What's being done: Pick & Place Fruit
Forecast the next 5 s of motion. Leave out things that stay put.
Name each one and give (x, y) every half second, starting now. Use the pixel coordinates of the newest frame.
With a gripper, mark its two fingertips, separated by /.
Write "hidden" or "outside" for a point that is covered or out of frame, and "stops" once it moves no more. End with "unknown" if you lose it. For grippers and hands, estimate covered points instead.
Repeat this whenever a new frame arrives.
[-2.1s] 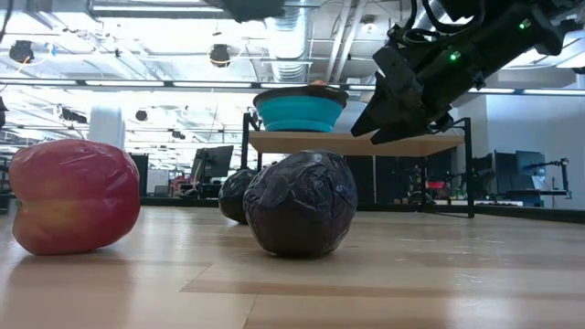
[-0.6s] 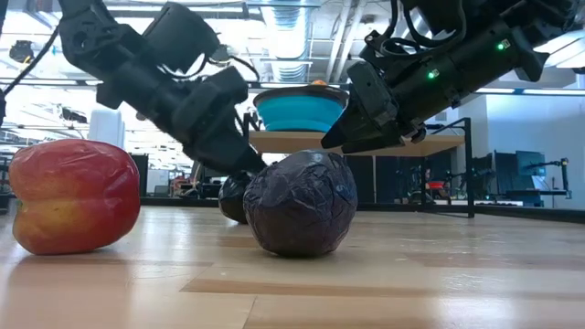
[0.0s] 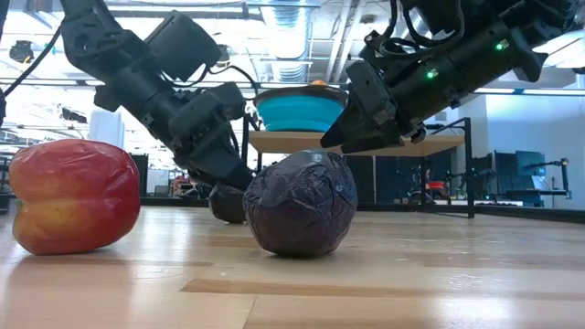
dark avocado: (233, 199) (252, 44) hidden hidden hidden hidden (272, 16) (281, 43) (291, 74) (294, 85) (295, 90)
robot's left gripper: (250, 195)/(253, 188) (268, 42)/(260, 18) outside outside outside outside (233, 4)/outside (218, 77)/(211, 64) (219, 76)/(212, 62) (220, 72)/(214, 58) (221, 70)/(215, 55)
robot's right gripper: (322, 143)/(341, 150) (303, 119)/(321, 132) (277, 5)/(291, 43) outside outside outside (263, 21)/(273, 39) (284, 29)/(296, 39) (283, 64)/(296, 72) (286, 73)/(299, 80) (283, 88)/(296, 94)

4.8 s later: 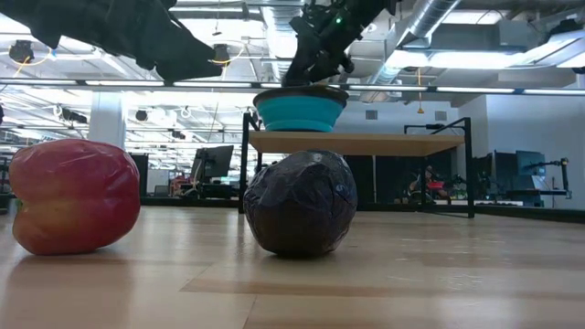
robot's left gripper: (221, 71)/(214, 56) (222, 69)/(215, 54) (222, 69)/(215, 53) (221, 69)/(215, 53) (214, 84)/(205, 70) (223, 110)/(214, 99) (256, 142)/(247, 150) (264, 149)/(259, 152) (266, 159)/(259, 169) (258, 158)/(254, 162) (235, 166)/(228, 173)
robot's right gripper: (287, 79)/(300, 85) (284, 88)/(297, 94) (286, 79)/(302, 87) (274, 41)/(290, 55) (302, 91)/(317, 95) (335, 186)/(348, 180) (287, 161)/(298, 173) (324, 163)/(332, 170) (281, 205)/(289, 206) (278, 190)/(285, 189) (278, 183)/(287, 183)

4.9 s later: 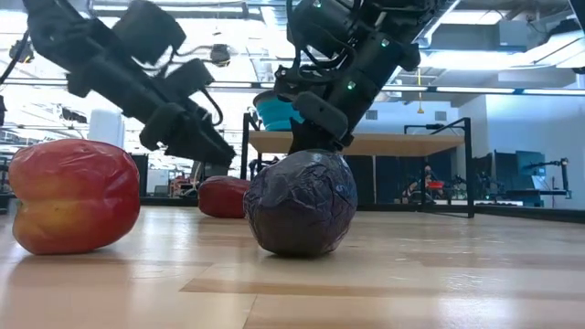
dark red apple: (226, 196) (226, 196) (236, 123) (251, 82) (273, 89) (274, 93) hidden hidden hidden hidden hidden
robot's left gripper: (235, 156)/(230, 164) (235, 197)/(221, 210) (228, 193)/(222, 194) (260, 54)/(263, 42) (265, 95)/(276, 91) (268, 100)/(281, 94) (264, 77)/(276, 67) (249, 29)/(251, 12) (203, 60)/(182, 28) (202, 79)/(181, 48) (203, 77)/(183, 44)
robot's right gripper: (279, 183)/(288, 183) (278, 183)/(288, 183) (347, 215)/(353, 206) (371, 211)/(377, 194) (330, 194)/(342, 181) (330, 194)/(342, 181) (329, 195)/(340, 181) (338, 158)/(346, 147) (334, 145)/(316, 158) (314, 193)/(292, 205) (294, 203)/(283, 212)

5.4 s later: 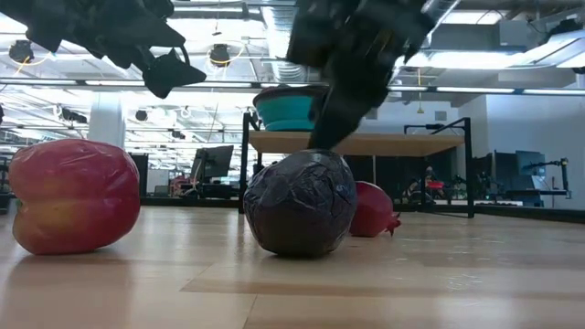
red pomegranate: (367, 209) (367, 209) (365, 209) (361, 208) (359, 208) (361, 161) (331, 79) (310, 57) (311, 77) (308, 86) (306, 89)
robot's left gripper: (203, 76)/(183, 44) (201, 83)/(180, 52) (202, 80)/(181, 49) (204, 74)/(184, 42) (208, 67)/(187, 33) (208, 64)/(188, 30) (210, 59)/(189, 25) stops
robot's right gripper: (316, 146)/(309, 157) (414, 163)/(399, 182) (410, 226)/(396, 228) (385, 215)/(378, 224) (350, 225)/(347, 233) (366, 182)/(362, 195) (313, 48)/(318, 54) (298, 79)/(299, 74) (306, 90)/(306, 85) (306, 90)/(306, 83) (312, 87)/(310, 82)

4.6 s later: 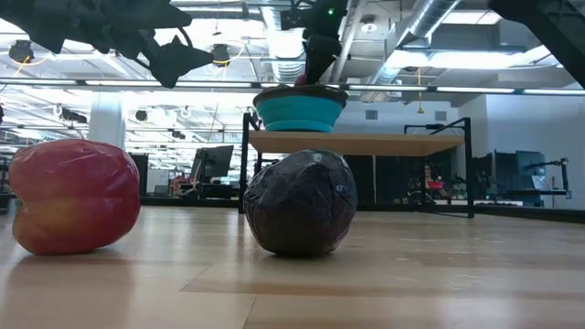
red-yellow apple: (75, 196) (75, 196) (75, 196) (75, 196) (75, 196) (75, 196) (75, 196) (74, 196) (67, 196) (76, 195) (153, 107)
robot's left gripper: (211, 58)/(190, 23) (211, 58)/(190, 23) (211, 58)/(190, 24) (206, 53)/(181, 17) (187, 65)/(148, 29) (149, 120)/(113, 72) (88, 164)/(56, 72) (122, 158)/outside (139, 190)/outside (117, 183)/(13, 171) (170, 122)/(118, 91)
robot's right gripper: (306, 87)/(305, 81) (311, 86)/(309, 82) (316, 67)/(315, 66) (317, 25)/(314, 32) (341, 61)/(338, 70) (324, 123)/(324, 127) (323, 200)/(323, 198) (316, 195)/(316, 194) (314, 193)/(315, 193) (314, 192)/(315, 193) (318, 196)/(319, 196)

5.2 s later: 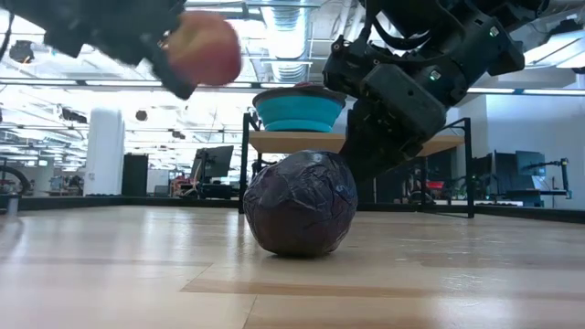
red-yellow apple: (202, 49) (279, 0) (293, 43) (301, 71) (303, 86) (303, 92) stops
wrinkled dark purple fruit: (301, 204) (301, 204) (301, 204) (301, 204) (301, 204) (301, 204) (301, 204) (301, 204) (301, 204) (306, 204) (304, 150)
robot's left gripper: (211, 65)/(180, 31) (271, 4)/outside (296, 63)/(302, 43) (290, 80)/(297, 61) (288, 85)/(298, 64) (290, 65)/(298, 44) outside (216, 37)/(208, 15) (197, 63)/(185, 34) (197, 59)/(186, 29) (198, 58)/(186, 28)
robot's right gripper: (318, 196)/(319, 196) (310, 191)/(312, 192) (302, 185)/(305, 186) (298, 179)/(301, 181) (298, 179)/(301, 181) (299, 180)/(301, 182) (293, 158)/(293, 158) (378, 124)/(340, 156) (321, 159)/(279, 180) (324, 187)/(280, 195) (297, 78)/(278, 109)

